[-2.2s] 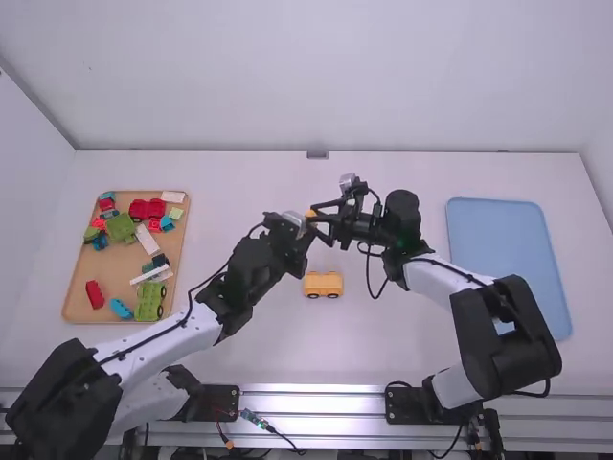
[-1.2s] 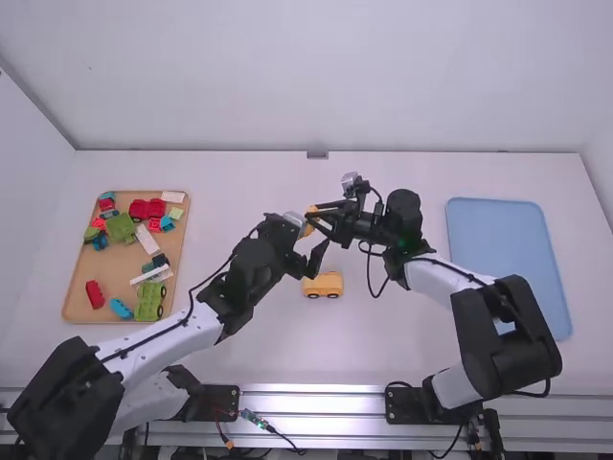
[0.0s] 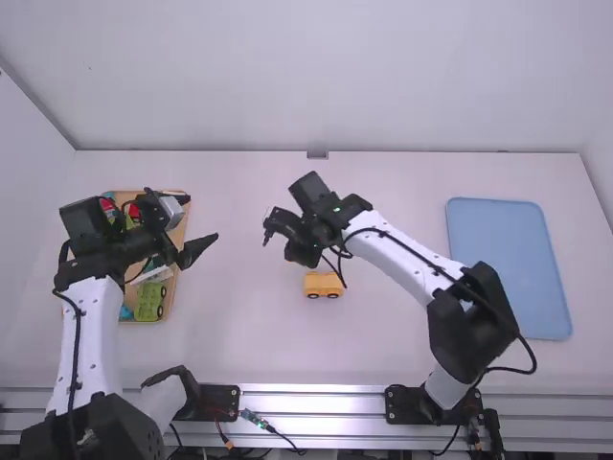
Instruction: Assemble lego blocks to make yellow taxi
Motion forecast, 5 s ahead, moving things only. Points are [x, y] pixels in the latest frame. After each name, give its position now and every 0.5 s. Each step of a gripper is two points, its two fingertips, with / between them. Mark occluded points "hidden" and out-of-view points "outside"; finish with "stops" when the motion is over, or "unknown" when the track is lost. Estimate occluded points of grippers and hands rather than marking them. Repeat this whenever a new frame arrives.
robot's left gripper: [191, 198]/[216, 234] [194, 218]/[215, 257] [187, 219]/[208, 261] [184, 216]/[206, 257] [184, 216]/[206, 256] [184, 215]/[206, 256] [184, 214]/[206, 255] [184, 208]/[206, 250] [254, 224]/[259, 270] [275, 256]/[271, 294] [275, 262]/[274, 298]
robot's right gripper: [288, 255]/[292, 246] [271, 277]/[272, 268] [276, 278]/[277, 269] [277, 283]/[278, 275] [269, 289]/[269, 280] [269, 291]/[269, 277] [271, 301]/[271, 267] [283, 241]/[292, 202] [323, 255]/[335, 216] [340, 298]/[344, 258] [332, 305]/[335, 268]

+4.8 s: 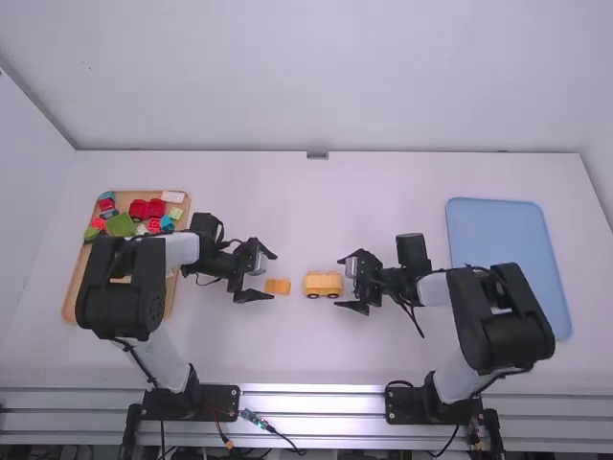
small yellow roof block: [278, 286] [278, 286] [278, 286] [278, 286] [278, 285] [277, 283] [278, 280] [280, 271] [287, 266] [302, 271] [314, 275]
robot's left gripper: [277, 259]/[273, 296] [274, 267]/[275, 304] [283, 271]/[283, 304] [281, 273]/[282, 297] [277, 271]/[278, 295] [276, 275]/[277, 291] [277, 277]/[278, 285] [277, 265]/[278, 273] [287, 265]/[288, 273] [300, 272]/[301, 281] [311, 272]/[312, 281]
robot's right gripper: [335, 301]/[338, 262] [329, 303]/[331, 267] [329, 304]/[330, 268] [329, 304]/[330, 268] [329, 304]/[330, 268] [329, 304]/[330, 268] [329, 304]/[330, 268] [329, 303]/[330, 266] [320, 300]/[319, 268] [323, 291]/[323, 270] [322, 292]/[322, 271]

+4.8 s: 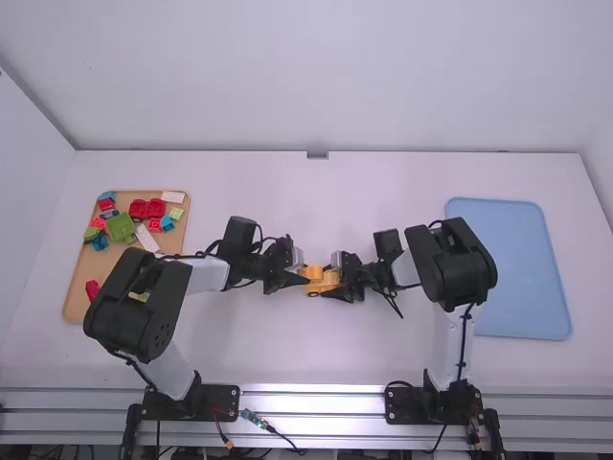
small yellow roof block: [310, 273] [319, 277] [320, 277] [323, 278] [325, 279] [326, 279] [325, 279] [324, 280] [322, 281] [322, 281] [330, 276]
robot's left gripper: [307, 270]/[308, 278] [316, 273]/[317, 282] [318, 272]/[319, 281] [319, 274]/[320, 283] [324, 276]/[325, 285] [324, 275]/[324, 284] [325, 276]/[326, 288] [324, 270]/[326, 293] [312, 268]/[315, 290] [274, 245]/[283, 281] [244, 244]/[259, 281]
robot's right gripper: [322, 292]/[322, 271] [321, 292]/[321, 271] [321, 293]/[321, 272] [321, 293]/[321, 272] [324, 293]/[324, 273] [324, 293]/[324, 272] [323, 294]/[323, 273] [321, 296]/[321, 275] [321, 295]/[321, 275] [321, 299]/[321, 272] [314, 302]/[313, 270]

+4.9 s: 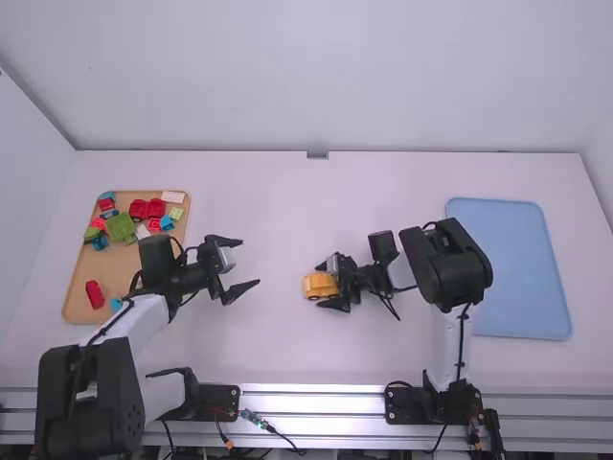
small yellow roof block: [322, 281] [361, 258] [399, 236] [466, 234] [487, 252] [490, 267] [490, 270] [490, 270] hidden hidden [490, 270]
yellow toy car body: [322, 287] [361, 264] [401, 241] [465, 238] [485, 257] [486, 271] stops
robot's left gripper: [243, 242]/[258, 279] [245, 247]/[260, 284] [246, 244]/[261, 282] [240, 223]/[259, 261] [240, 222]/[259, 259] [238, 221]/[258, 256] [240, 218]/[266, 244] [235, 227]/[270, 244] [203, 219]/[239, 228] [186, 246]/[211, 247] [198, 270]/[208, 271]
robot's right gripper: [317, 303]/[316, 269] [313, 295]/[312, 275] [359, 259]/[367, 241] [460, 234]/[483, 229] [477, 254]/[499, 256] [467, 255]/[505, 260] [456, 236]/[499, 237] [400, 235]/[441, 221] [406, 227]/[444, 220] [426, 239]/[453, 239] [427, 274]/[437, 275]

